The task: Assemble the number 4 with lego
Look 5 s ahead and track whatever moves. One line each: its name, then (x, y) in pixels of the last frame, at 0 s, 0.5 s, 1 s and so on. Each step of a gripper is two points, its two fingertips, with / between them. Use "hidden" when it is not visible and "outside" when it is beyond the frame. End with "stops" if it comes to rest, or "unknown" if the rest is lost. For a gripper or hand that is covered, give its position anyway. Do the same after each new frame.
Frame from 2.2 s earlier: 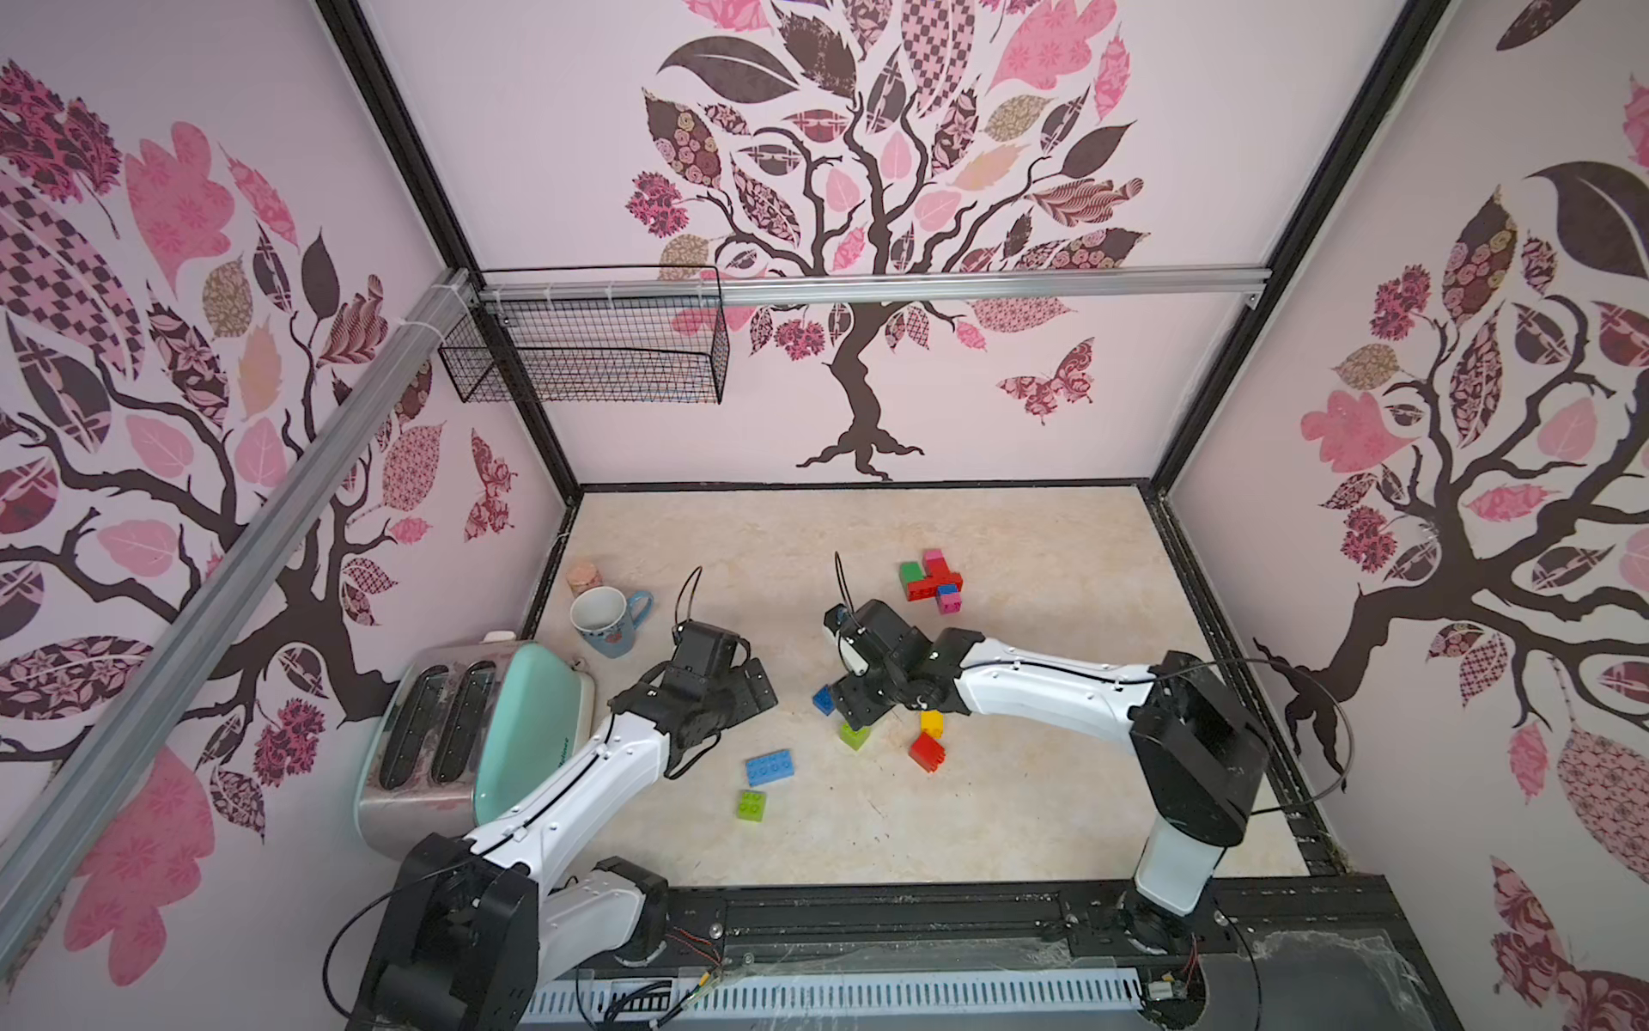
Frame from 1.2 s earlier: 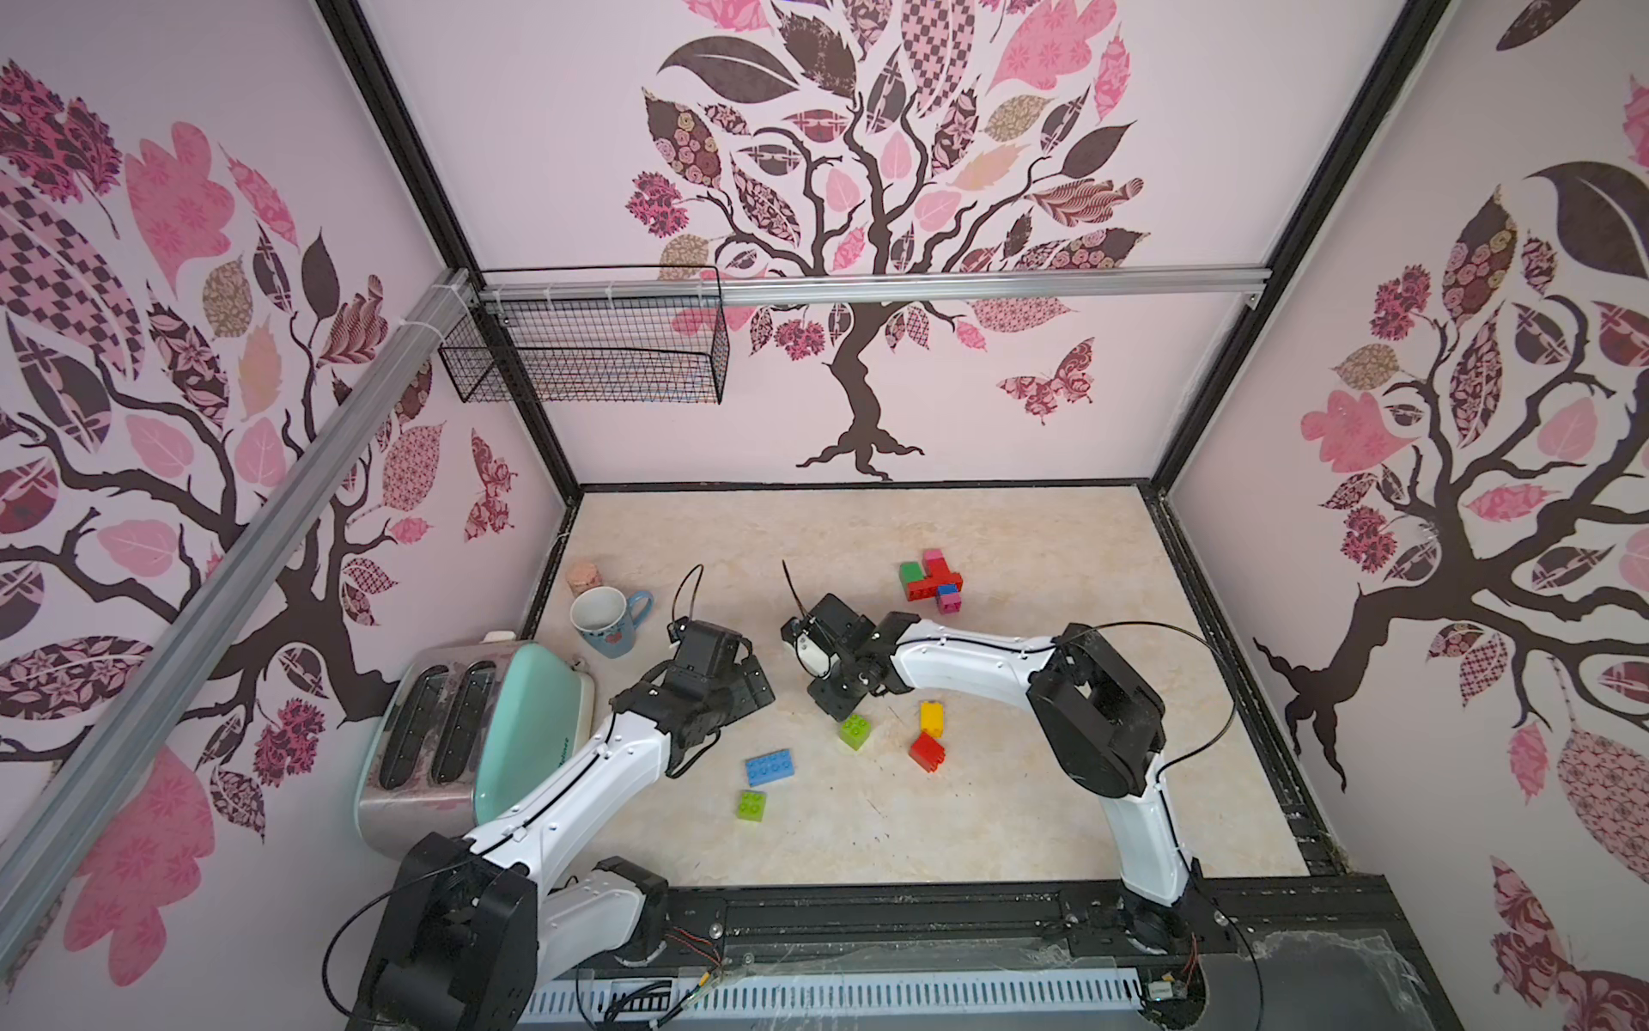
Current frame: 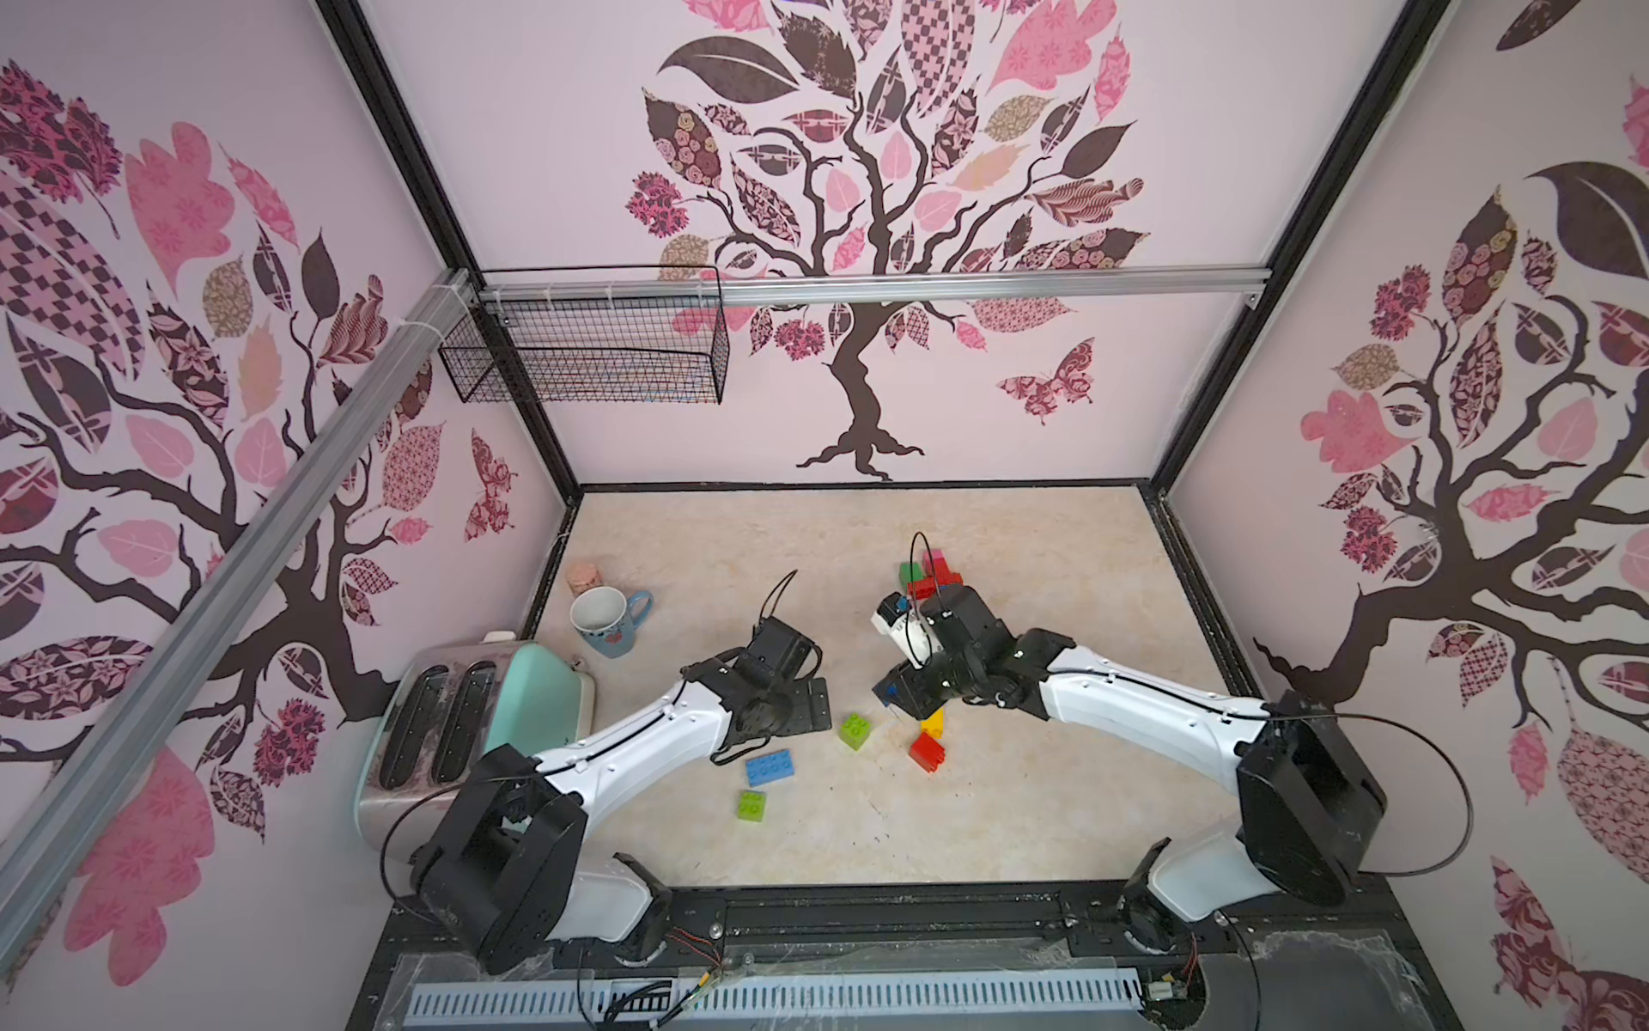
robot's left gripper: (762, 719)/(822, 710) (780, 722)/(840, 715) (779, 726)/(838, 719) (778, 729)/(837, 723) (771, 717)/(831, 709) (757, 708)/(817, 698) (749, 709)/(809, 697) (721, 732)/(784, 717) (719, 818)/(770, 811) (721, 795)/(779, 794) (747, 751)/(796, 754)
robot's right gripper: (877, 693)/(891, 681) (860, 708)/(872, 696) (856, 718)/(868, 706) (854, 721)/(866, 708) (861, 717)/(875, 703) (871, 712)/(888, 700) (872, 711)/(889, 700) (863, 710)/(920, 684) (898, 672)/(962, 656) (901, 671)/(965, 657) (911, 660)/(975, 648)

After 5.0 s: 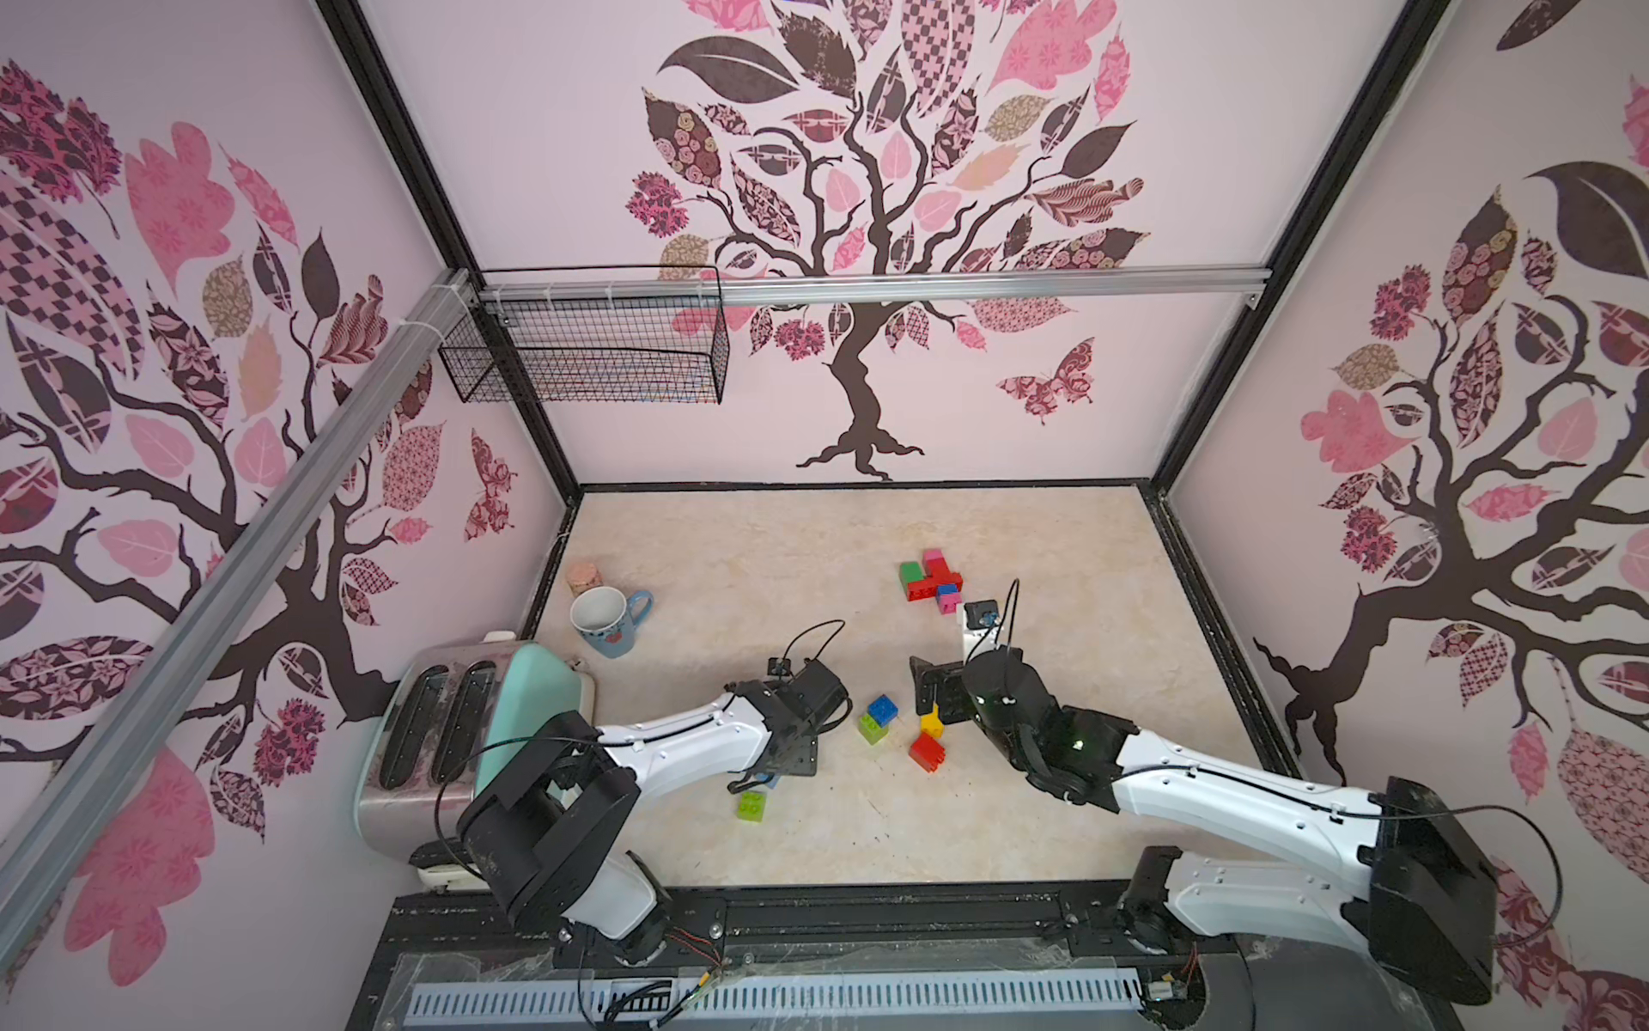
long light blue brick: (768, 766) hidden hidden hidden hidden (858, 724) (868, 717) (874, 710) stops
robot's left gripper: (747, 751)/(796, 754) (757, 769)/(792, 772) (773, 769)/(791, 771) (796, 755)/(814, 761) (833, 732)/(847, 743) (841, 732)/(854, 745) (850, 732)/(862, 745) (854, 728)/(866, 741) (848, 724)/(865, 740) (841, 723)/(863, 745) (831, 714)/(861, 743)
robot's right gripper: (911, 660)/(975, 648) (912, 662)/(976, 650) (914, 661)/(979, 649) (922, 672)/(977, 657) (909, 667)/(926, 665) (876, 696)/(877, 696) (870, 704)/(871, 704) stops

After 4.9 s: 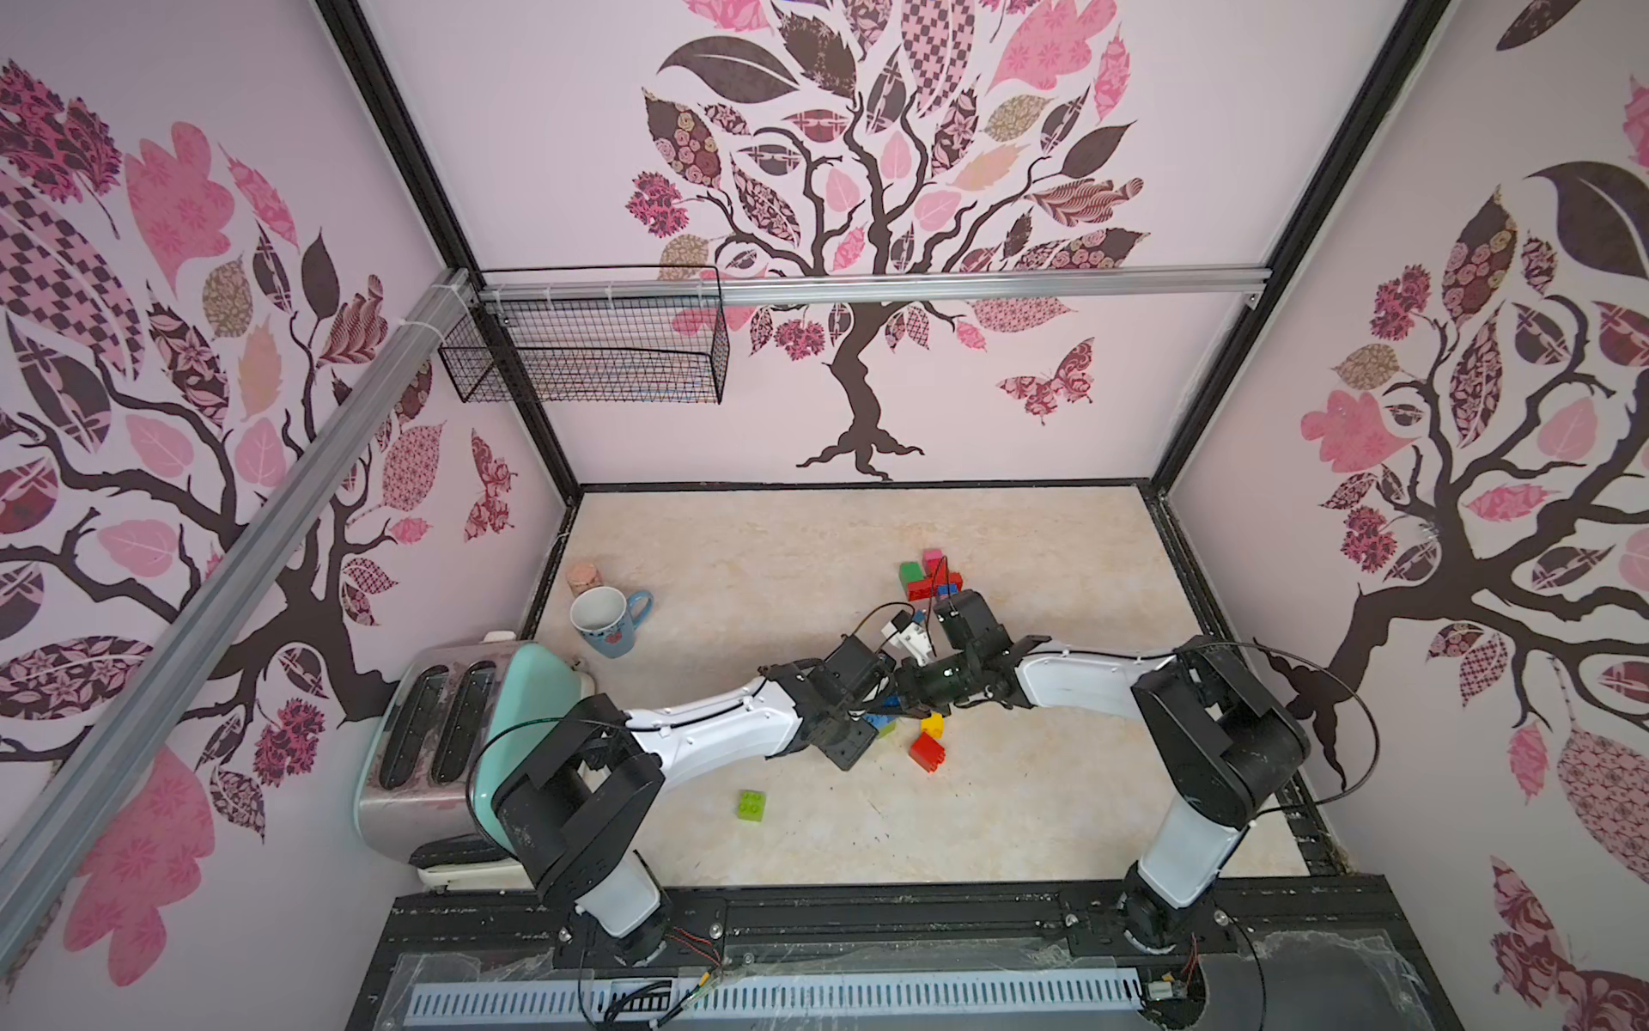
red square brick: (925, 750) (925, 750) (925, 750) (925, 750) (925, 750) (925, 748) (922, 746) (914, 739) (894, 716) (881, 686) (892, 640)
robot's left gripper: (831, 716)/(860, 744) (827, 703)/(862, 734) (816, 691)/(864, 728) (793, 665)/(851, 695) (792, 647)/(856, 667) (783, 652)/(846, 664) (780, 673)/(842, 683) (799, 689)/(859, 702) (857, 700)/(899, 709) (878, 698)/(891, 700) (888, 607)/(895, 602)
robot's right gripper: (871, 710)/(872, 710) (879, 702)/(882, 702) (884, 680)/(909, 684) (921, 715)/(963, 710) (920, 765)/(963, 747) (909, 770)/(941, 747) (916, 761)/(934, 748) (909, 757)/(923, 741) (874, 719)/(883, 696) (869, 713)/(881, 685) (891, 650)/(916, 595)

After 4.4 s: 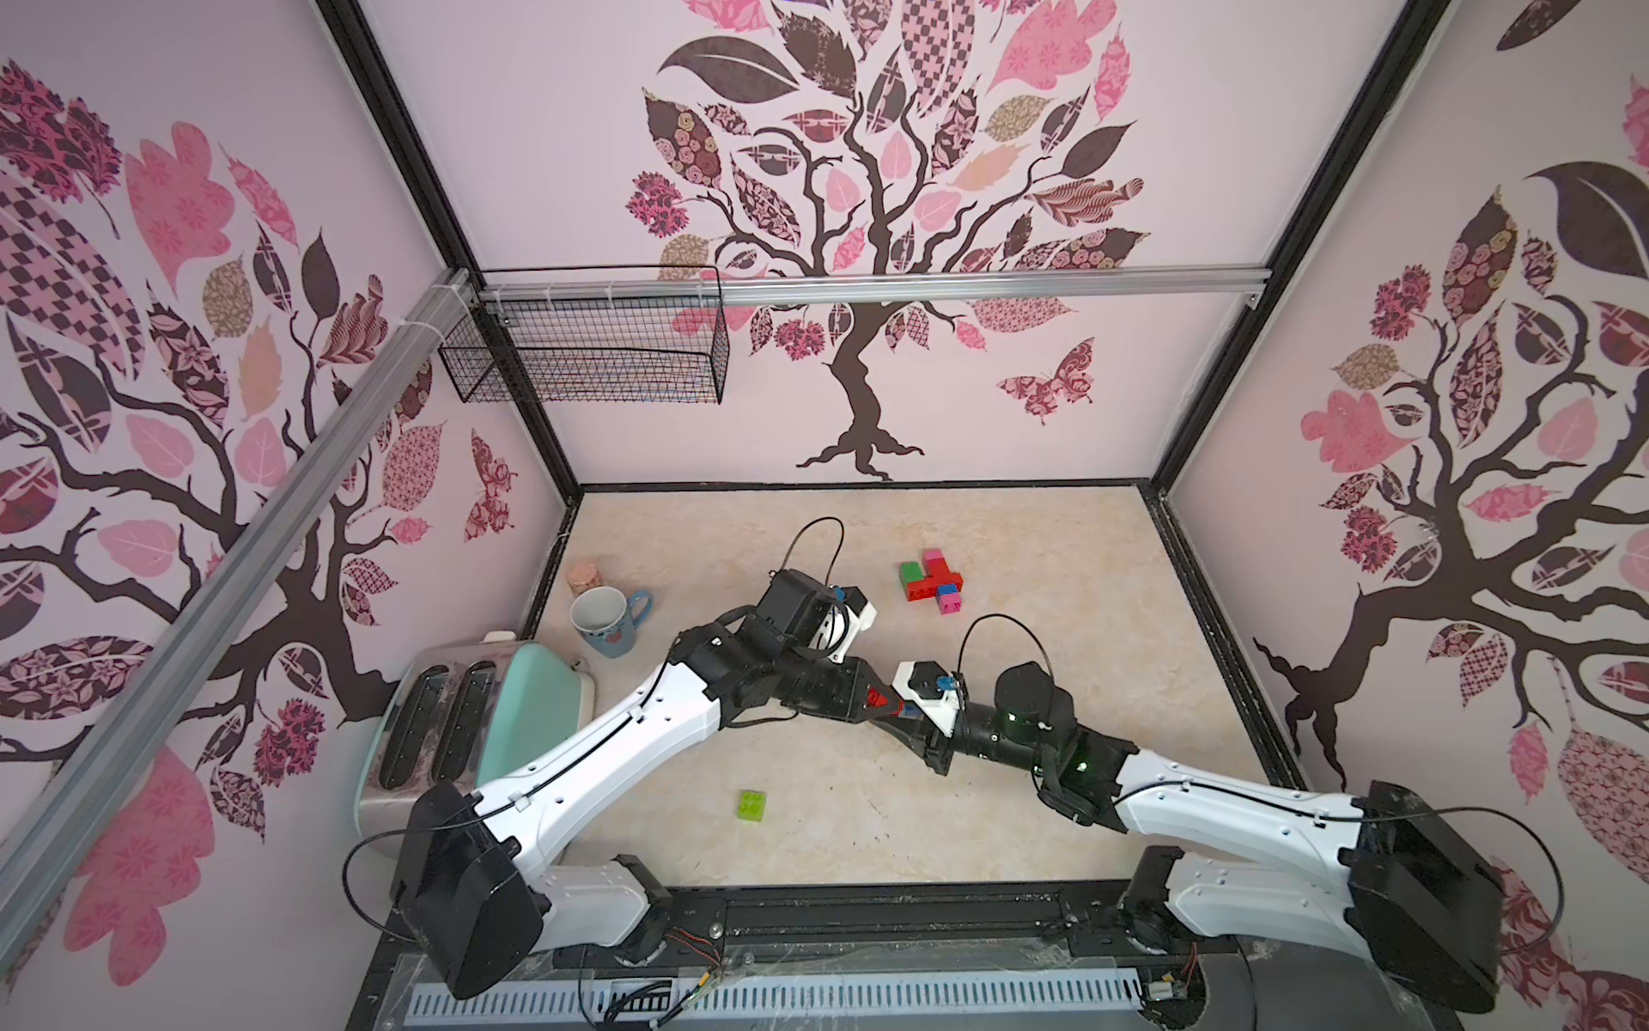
red square brick: (879, 699) (889, 652) (899, 606) (902, 606) (899, 606) (897, 608) hidden hidden hidden hidden hidden
robot's left gripper: (878, 704)/(890, 706) (879, 613)/(888, 609) (895, 605)/(900, 599) (897, 608)/(901, 601) (894, 611)/(899, 603) (828, 617)/(874, 604) (738, 628)/(802, 625) (722, 639)/(788, 638) (685, 634)/(754, 629) stops
robot's right gripper: (868, 718)/(876, 694) (890, 663)/(913, 613) (886, 630)/(910, 577) (883, 621)/(894, 594) (877, 617)/(886, 593) (879, 611)/(894, 597) (907, 682)/(920, 663) (911, 704)/(911, 681) (911, 696)/(909, 674) (908, 704)/(904, 682) (908, 708)/(904, 686)

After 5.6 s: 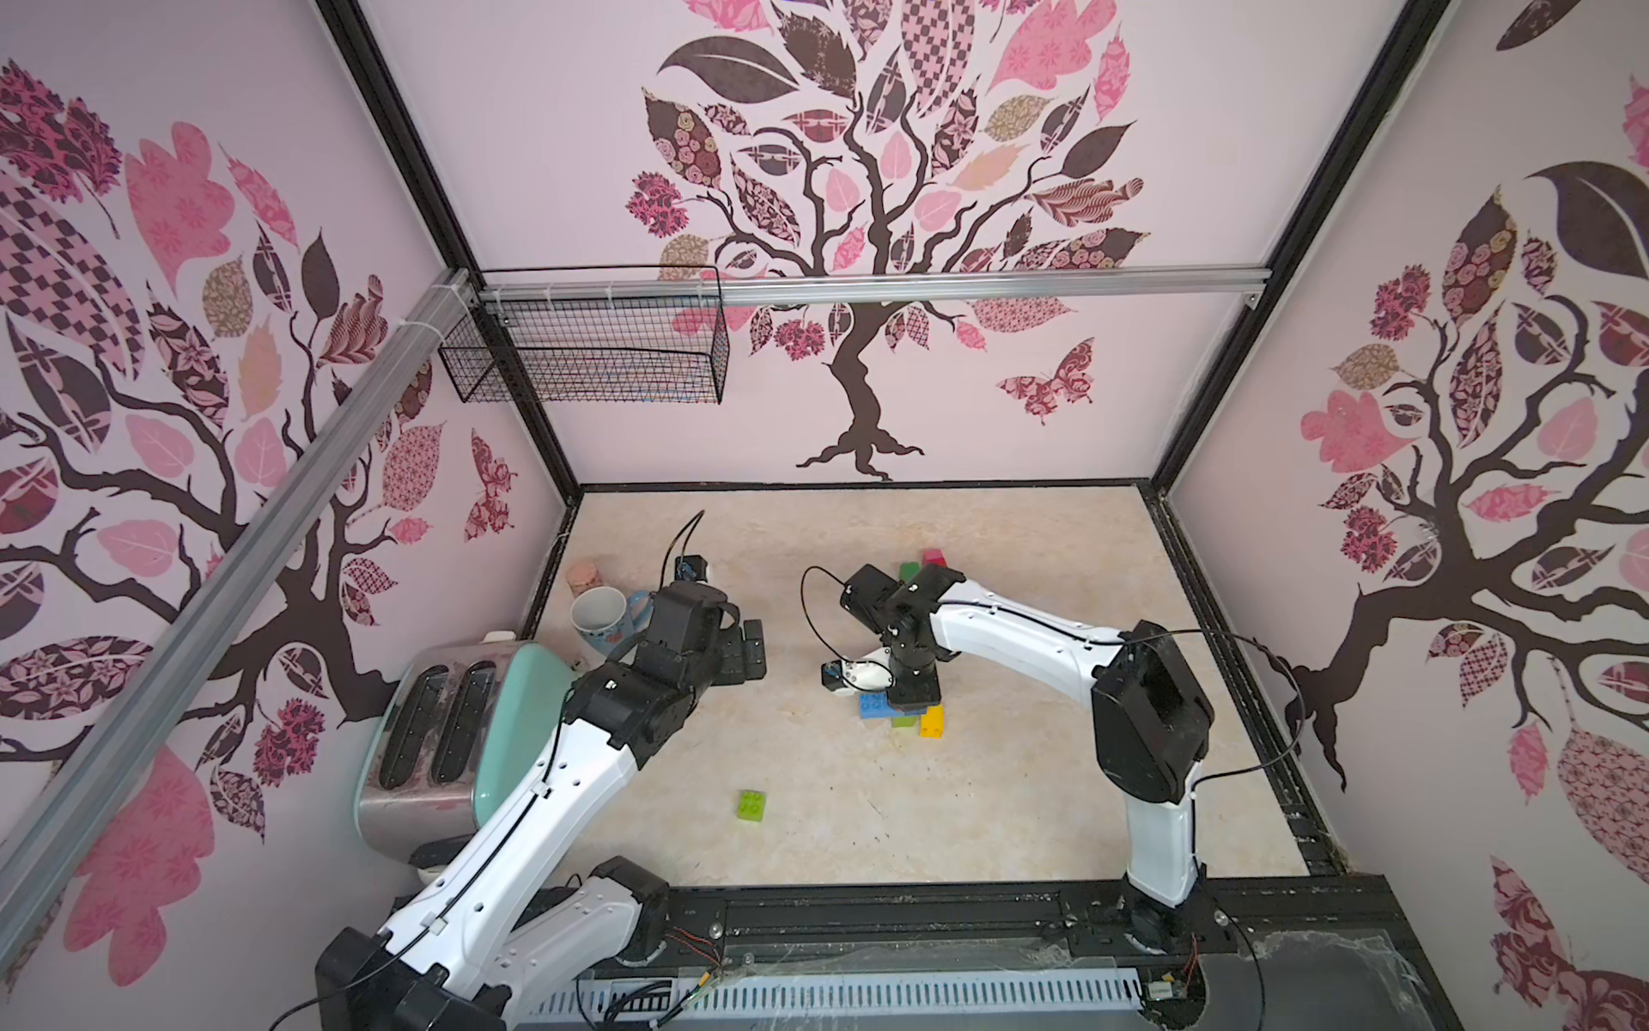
robot's left gripper: (689, 637)/(757, 633) (691, 637)/(759, 634) (694, 638)/(762, 635) (695, 638)/(763, 635) (678, 675)/(740, 658) (724, 813)/(768, 802) (760, 826)/(783, 819) (806, 775)/(828, 771) (702, 716)/(764, 696) (604, 715)/(666, 674) (591, 711)/(656, 673)
robot's right gripper: (908, 714)/(905, 692) (908, 714)/(905, 692) (905, 710)/(902, 688) (898, 709)/(894, 674) (877, 678)/(904, 612) (931, 622)/(997, 588) (957, 611)/(1029, 587) (956, 622)/(1025, 593) (841, 715)/(884, 664) (769, 786)/(794, 732) (754, 790)/(770, 755)

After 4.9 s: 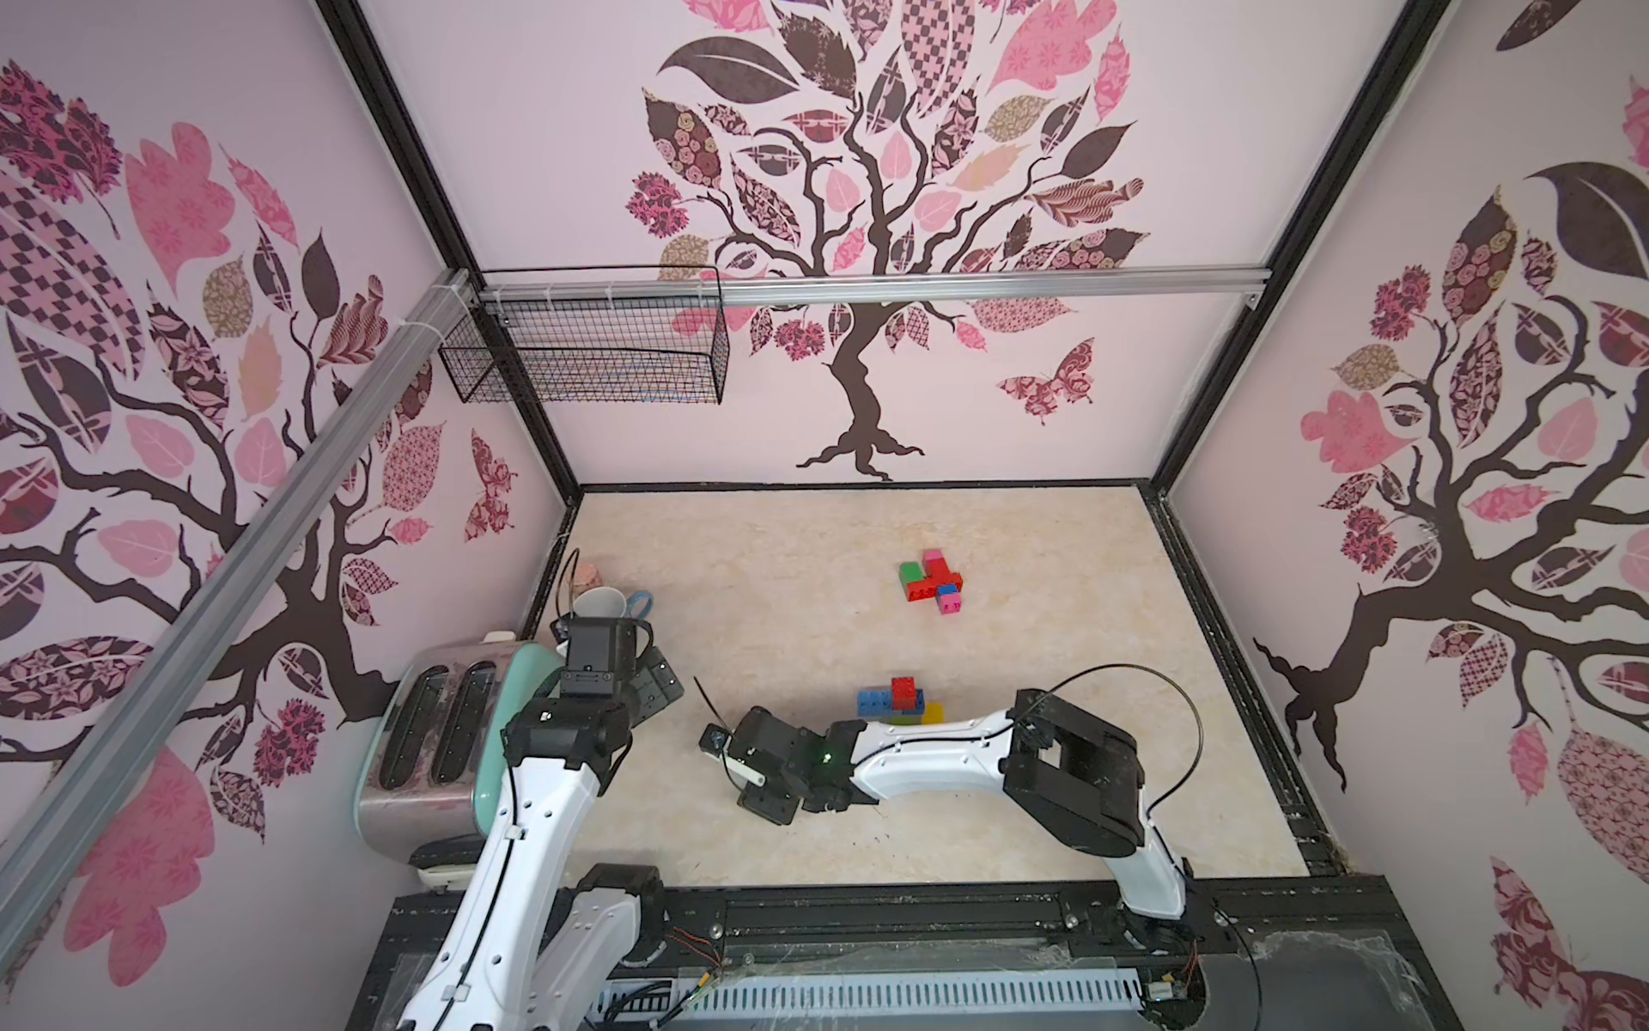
lime green square brick: hidden hidden (819, 696) (897, 651) (912, 661) (905, 677) stops
robot's left gripper: (593, 712)/(657, 673) (592, 709)/(657, 672) (621, 694)/(683, 661) (722, 693)/(776, 669) (771, 699)/(824, 681) (779, 700)/(832, 683) (781, 700)/(833, 682) (784, 701)/(836, 685) (783, 705)/(836, 689) (778, 699)/(832, 684) (765, 672)/(820, 656)
robot's right gripper: (747, 794)/(764, 755) (757, 784)/(769, 759) (775, 764)/(784, 740) (895, 659)/(902, 637) (906, 689)/(906, 667) (898, 689)/(897, 667) (895, 693)/(893, 672) (896, 698)/(895, 677) (896, 702)/(895, 668) (913, 662)/(953, 607) (940, 719)/(994, 710)

